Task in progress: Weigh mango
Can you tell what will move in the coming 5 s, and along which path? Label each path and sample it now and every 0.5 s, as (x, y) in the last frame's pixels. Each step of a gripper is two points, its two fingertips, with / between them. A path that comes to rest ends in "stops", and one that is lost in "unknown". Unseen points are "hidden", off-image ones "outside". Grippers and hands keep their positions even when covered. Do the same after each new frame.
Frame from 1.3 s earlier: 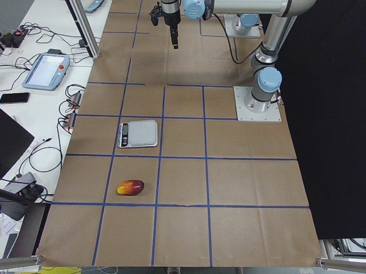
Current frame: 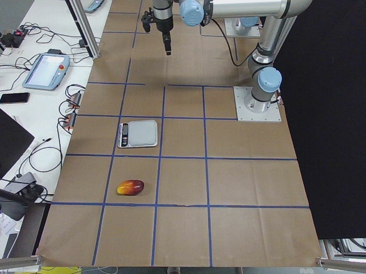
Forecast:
red-yellow mango: (130, 187) (130, 187) (130, 187) (130, 187) (130, 187) (130, 187) (130, 187) (129, 186) (128, 186) (131, 160) (136, 135)
black two-finger gripper: (169, 55)/(169, 47) (155, 90)/(155, 81) (141, 126)/(142, 115) (128, 167)/(131, 155) (127, 188)/(129, 175) (128, 195)/(130, 181) (129, 200)/(131, 187) (128, 199)/(130, 186) (127, 198)/(129, 185) (131, 170)/(133, 159) (137, 143)/(139, 133)

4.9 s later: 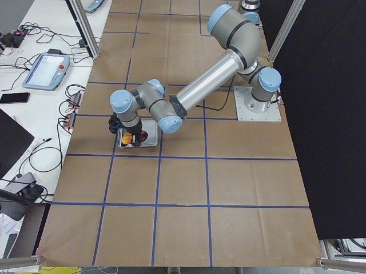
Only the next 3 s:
red-yellow mango: (135, 137) (138, 130) (139, 127) stops
black two-finger gripper: (136, 146)/(138, 135) (140, 137)/(141, 128) (142, 134)/(143, 124) (143, 127)/(144, 117) (146, 115)/(147, 104) (160, 79)/(160, 70) (170, 55)/(170, 47)

